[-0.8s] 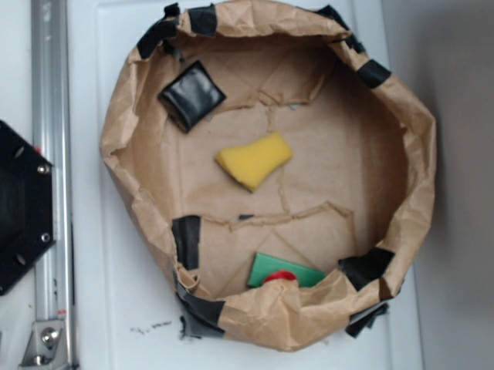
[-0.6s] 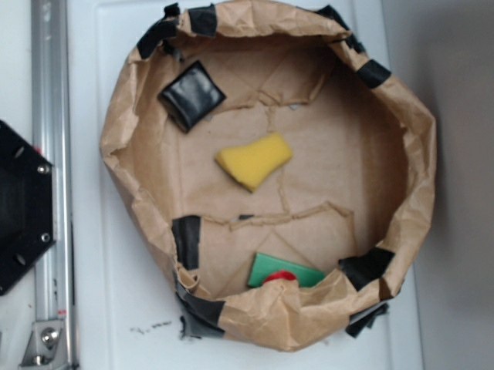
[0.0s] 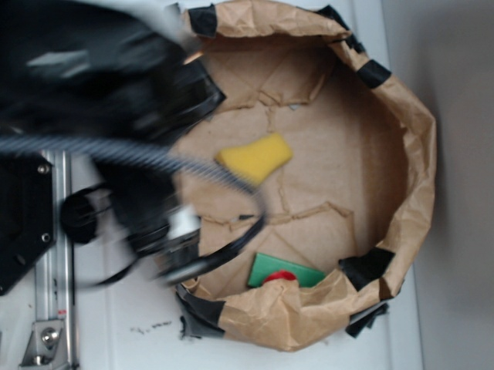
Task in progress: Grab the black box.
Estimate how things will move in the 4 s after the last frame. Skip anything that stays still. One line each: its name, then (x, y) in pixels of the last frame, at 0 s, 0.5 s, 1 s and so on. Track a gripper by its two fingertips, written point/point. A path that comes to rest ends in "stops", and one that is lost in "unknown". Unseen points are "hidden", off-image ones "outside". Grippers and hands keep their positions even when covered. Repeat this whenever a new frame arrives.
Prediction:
yellow sponge: (255, 160) (255, 160) (255, 160) (255, 160) (256, 159) (258, 158) (262, 155) (267, 153) (273, 152)
robot gripper: (139, 173)/(104, 96) (265, 143)/(225, 87) (245, 150)/(210, 97) (227, 153)/(196, 104) (216, 145)/(187, 98) (205, 136)/(178, 91) (207, 132)/(184, 92) (212, 128)/(193, 95) (213, 127)/(198, 100)

